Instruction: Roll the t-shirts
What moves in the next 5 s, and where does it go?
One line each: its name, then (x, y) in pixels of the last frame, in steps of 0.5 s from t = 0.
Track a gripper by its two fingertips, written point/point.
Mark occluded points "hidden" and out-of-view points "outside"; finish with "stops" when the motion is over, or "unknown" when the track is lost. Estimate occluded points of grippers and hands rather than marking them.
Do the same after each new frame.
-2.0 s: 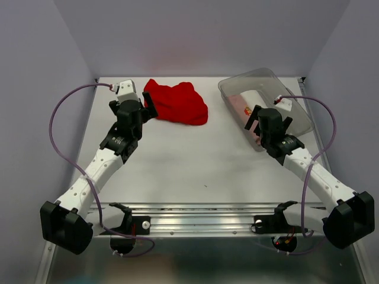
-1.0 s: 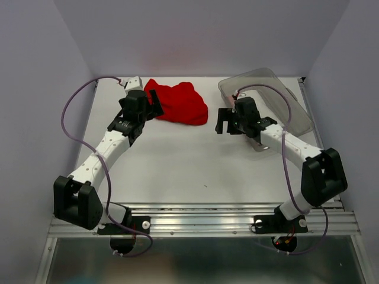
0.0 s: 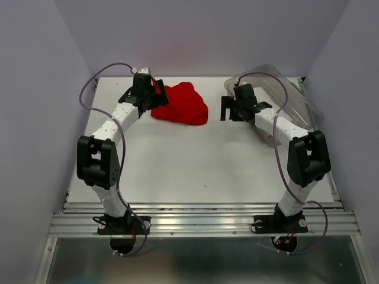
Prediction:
red t-shirt: (177, 104) (177, 104) (164, 96) (158, 99) (172, 132) (172, 132) (172, 132) (172, 131) (157, 110) (166, 123) (182, 140)
robot's left gripper: (149, 105)/(166, 100) (158, 102)/(170, 98) (158, 86)/(158, 86) (186, 70)/(186, 70) (181, 97)/(197, 97) (160, 129)/(173, 125) (173, 136)/(183, 133) (177, 133)/(177, 133) (125, 79)/(125, 79) (145, 108)/(145, 108) (168, 141)/(182, 139)
robot's right gripper: (223, 117)/(240, 117) (220, 127)/(238, 128) (222, 125)/(240, 126) (232, 116)/(250, 122) (232, 123)/(250, 128) (197, 141)/(214, 137) (201, 143)/(208, 142) (205, 138)/(205, 138) (210, 88)/(210, 88) (222, 100)/(222, 100) (228, 112)/(240, 115)

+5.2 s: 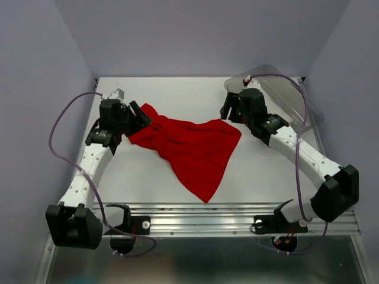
red t-shirt: (189, 146) (189, 146) (187, 146) (170, 141) (156, 140) (165, 148) (164, 144) (163, 141) (163, 140) (167, 138) (172, 136)
robot's left gripper: (142, 126)/(153, 120) (129, 145)/(137, 137) (133, 139)/(133, 139) (111, 88)/(111, 88) (183, 106)/(183, 106) (211, 135)/(211, 135) (150, 79)/(150, 79) (140, 84)/(140, 84) (136, 84)/(136, 84) (129, 88)/(129, 88) (132, 100)/(132, 100)
robot's right gripper: (221, 110)/(235, 112) (206, 134)/(221, 133) (206, 133)/(221, 133) (207, 135)/(222, 135) (218, 122)/(234, 125) (236, 117)/(253, 122) (231, 121)/(248, 125) (197, 150)/(213, 149) (188, 149)/(199, 148) (202, 139)/(209, 139) (186, 142)/(198, 140)

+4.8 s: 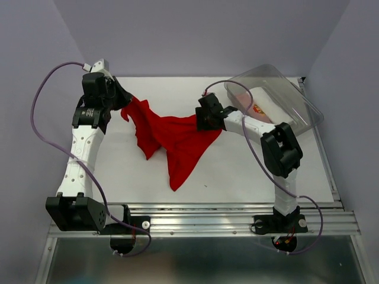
red t-shirt: (172, 135) (173, 137) (173, 137) (166, 125) (172, 115) (194, 134) stops
clear plastic bin: (273, 105) (273, 105) (273, 105) (273, 105) (273, 105) (273, 105) (274, 105) (280, 104) (284, 104) stops
robot's left gripper: (131, 95)/(131, 95) (131, 102)/(131, 102) (130, 102)/(130, 102) (133, 80)/(133, 80) (138, 103)/(138, 103) (138, 132)/(146, 128) (145, 130)/(149, 127) (144, 132)/(149, 129) (140, 137)/(147, 133) (132, 158)/(143, 148) (141, 173)/(146, 166)
robot's right gripper: (197, 129)/(207, 128) (168, 175)/(182, 168) (173, 173)/(173, 173) (207, 98)/(207, 98) (238, 109)/(238, 109) (234, 148)/(245, 148) (237, 120)/(244, 121) (238, 111)/(245, 113) (236, 113)/(245, 115) (218, 137)/(231, 142) (232, 161)/(241, 172)

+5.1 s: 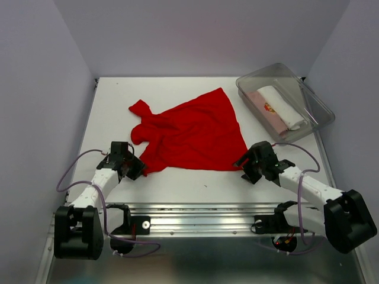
red t-shirt: (193, 135) (193, 134) (189, 116) (190, 114) (195, 128) (196, 131) (196, 131) (194, 132) stops
robot's left gripper: (142, 172)/(146, 167) (143, 156)/(143, 156) (125, 55)/(125, 55) (139, 148)/(148, 141) (136, 151)/(147, 142) (143, 152)/(151, 146) (153, 148)/(153, 148) (145, 153)/(146, 152) (137, 151)/(148, 143) (131, 161)/(146, 151) (140, 163)/(155, 153)
robot's right gripper: (233, 164)/(241, 175) (238, 160)/(238, 160) (248, 77)/(248, 77) (246, 149)/(246, 149) stops

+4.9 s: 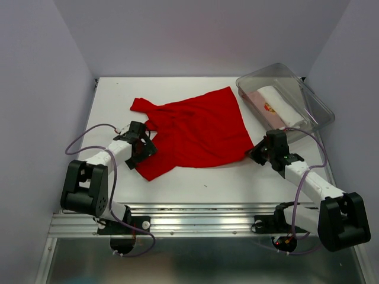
red t-shirt: (192, 134) (192, 134) (193, 133) (194, 133) (193, 130) (178, 113) (163, 97) (142, 90) (124, 127) (151, 142) (166, 145)
robot's left gripper: (138, 165)/(153, 154) (139, 162)/(153, 151) (135, 167)/(150, 156) (150, 155)/(153, 152) (155, 138)/(155, 138) (115, 66)/(115, 66) (84, 36)/(84, 36) outside outside (69, 27)/(69, 27) (127, 77)/(127, 77)
robot's right gripper: (246, 152)/(246, 152) (246, 152)/(246, 152) (246, 152)/(246, 152) (246, 152)/(246, 152) (246, 152)/(246, 152) (246, 107)/(246, 107) (240, 74)/(240, 74) (246, 60)/(246, 60) (270, 79)/(270, 79) (238, 106)/(238, 106) (241, 127)/(241, 127)

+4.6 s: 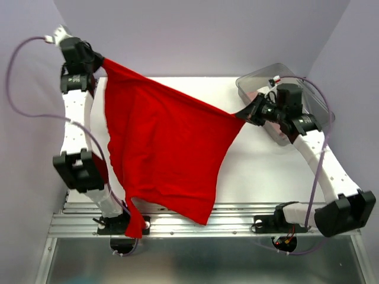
red t-shirt: (162, 143) (167, 146) (172, 148) (168, 145) (172, 147) (176, 149) (175, 151) (174, 154) (172, 154) stops
robot's left gripper: (98, 55)/(98, 55) (129, 74)/(129, 74) (129, 75)/(129, 75) (120, 63)/(120, 63) (145, 80)/(145, 80) (150, 76)/(150, 76) (147, 88)/(147, 88) (144, 103)/(144, 103) (137, 108)/(137, 108) (135, 111)/(135, 111) (134, 114)/(134, 114)
robot's right gripper: (237, 114)/(237, 114) (242, 126)/(242, 126) (246, 120)/(246, 120) (243, 120)/(243, 120) (247, 120)/(247, 120) (252, 121)/(252, 121) (249, 127)/(249, 127) (240, 138)/(240, 138) (230, 147)/(230, 147) stops

